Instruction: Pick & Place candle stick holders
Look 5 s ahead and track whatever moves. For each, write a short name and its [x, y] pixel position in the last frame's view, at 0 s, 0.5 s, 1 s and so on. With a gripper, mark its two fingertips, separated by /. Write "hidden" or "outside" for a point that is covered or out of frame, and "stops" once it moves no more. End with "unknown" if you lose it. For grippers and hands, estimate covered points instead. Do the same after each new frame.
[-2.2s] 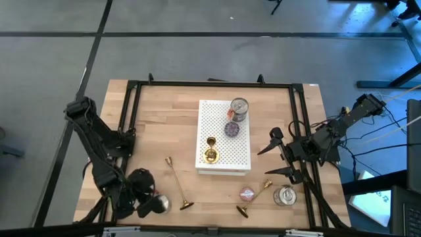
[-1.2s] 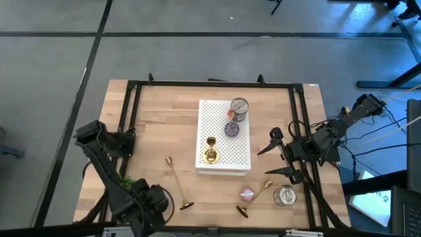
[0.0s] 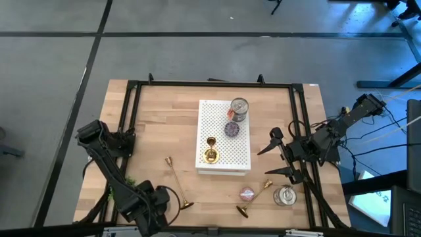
tall gold candlestick holder: [178, 184] [178, 184] [178, 184] [178, 184] [178, 184] [178, 184] [178, 184] [179, 184] [179, 184] [182, 182] [187, 180]
robot's left gripper: [157, 199]/[163, 216] [154, 194]/[161, 211] [155, 196]/[162, 213] [157, 199]/[164, 216] [159, 197]/[165, 215] [161, 197]/[167, 216] [161, 198]/[166, 217] [163, 196]/[168, 214] [161, 200]/[164, 216] [171, 201]/[174, 217] [176, 199]/[179, 216]

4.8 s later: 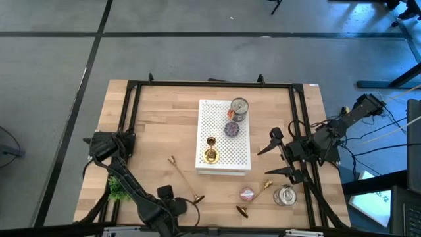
glass jar candle with metal lid: hidden [182, 205] [186, 204] [189, 204] stops
robot's left gripper: [174, 200]/[177, 217] [179, 199]/[182, 215] [182, 197]/[185, 214] [185, 197]/[189, 214] stops
robot's right gripper: [265, 173]/[257, 155] [260, 173]/[254, 156] [233, 187]/[230, 171] [218, 196]/[217, 180] [219, 198]/[217, 182] [234, 195]/[233, 178] [238, 199]/[239, 184] [236, 187]/[237, 183] [240, 179]/[241, 177] [240, 173]/[241, 171] [235, 188]/[235, 186]

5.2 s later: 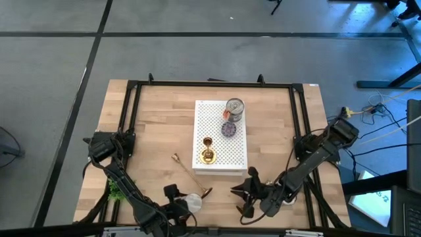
glass jar candle with metal lid: [192, 203] [193, 203] [193, 202] [194, 202] [194, 201] [194, 201] [195, 200] [196, 199] [198, 202] [198, 210] [199, 210]
robot's right gripper: [231, 190]/[231, 188] [219, 196]/[220, 194] [223, 188]/[224, 186] [229, 175]/[229, 174] [234, 168]/[234, 168] [236, 173]/[236, 173] [241, 213]/[241, 213] [228, 203]/[229, 202] [215, 202]/[215, 201] stops

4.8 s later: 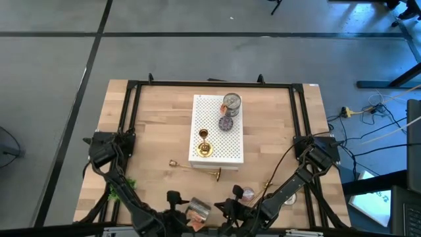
glass jar candle with metal lid: [198, 210] [200, 209] [202, 208] [204, 209] [205, 212] [204, 215] [203, 215] [201, 215] [196, 214] [185, 216] [173, 213]
robot's left gripper: [190, 202]/[190, 219] [193, 200]/[187, 215] [200, 201]/[192, 216] [203, 200]/[195, 214] [205, 200]/[197, 215] [206, 201]/[198, 218] [205, 205]/[198, 220] [202, 204]/[197, 220] [199, 202]/[195, 220] [189, 202]/[189, 222] [175, 198]/[182, 218]
robot's right gripper: [215, 204]/[215, 203] [215, 206]/[215, 206] [215, 208]/[216, 207] [216, 209]/[216, 209] [216, 210]/[216, 209] [216, 210]/[216, 209] [216, 211]/[217, 210] [217, 213]/[217, 212] [217, 214]/[217, 213] [213, 228]/[213, 228] [212, 225]/[212, 224]

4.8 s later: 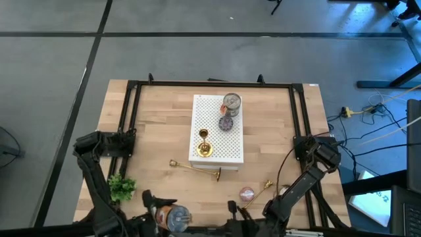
glass jar candle with metal lid: [173, 218] [172, 206] [184, 185] [200, 206] [212, 225] [216, 225] [213, 226] [215, 221] [219, 215] [220, 211] [217, 206]
robot's left gripper: [177, 201]/[182, 221] [175, 190]/[183, 209] [185, 168]/[196, 185] [204, 191]/[208, 210] [224, 209]/[222, 232] [228, 202]/[229, 226] [230, 206]/[230, 230] [229, 199]/[230, 222] [230, 198]/[231, 220] [230, 196]/[231, 218] [220, 191]/[223, 213]
robot's right gripper: [210, 232]/[210, 231] [219, 224]/[219, 219] [213, 217]/[214, 193] [211, 219]/[211, 196] outside/[216, 213] [216, 230]/[218, 203] outside/[219, 213] [217, 230]/[220, 203] [210, 225]/[212, 196] [206, 217]/[209, 191] [207, 217]/[211, 192]

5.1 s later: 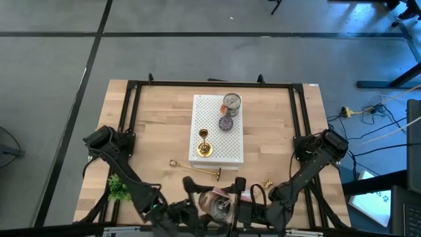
glass jar candle with metal lid: [216, 204] [215, 205] [219, 211] [223, 219] [224, 220] [224, 218] [224, 211] [231, 206] [243, 184] [242, 148] [242, 112]
robot's left gripper: [215, 189]/[219, 211] [213, 189]/[218, 212] [226, 195]/[228, 218] [232, 205]/[232, 228] [233, 206]/[232, 230] [234, 204]/[234, 231] [230, 194]/[233, 221] [213, 201]/[218, 228] [189, 206]/[196, 231] [185, 201]/[192, 225] [182, 187]/[191, 208]
robot's right gripper: [208, 219]/[213, 194] [209, 218]/[213, 193] [208, 221]/[211, 196] [207, 233]/[207, 203] [208, 230]/[209, 203] [208, 226]/[209, 200] [207, 220]/[210, 195] [214, 215]/[221, 191] [226, 184]/[239, 163] [220, 192]/[221, 165] [228, 124]/[229, 100]

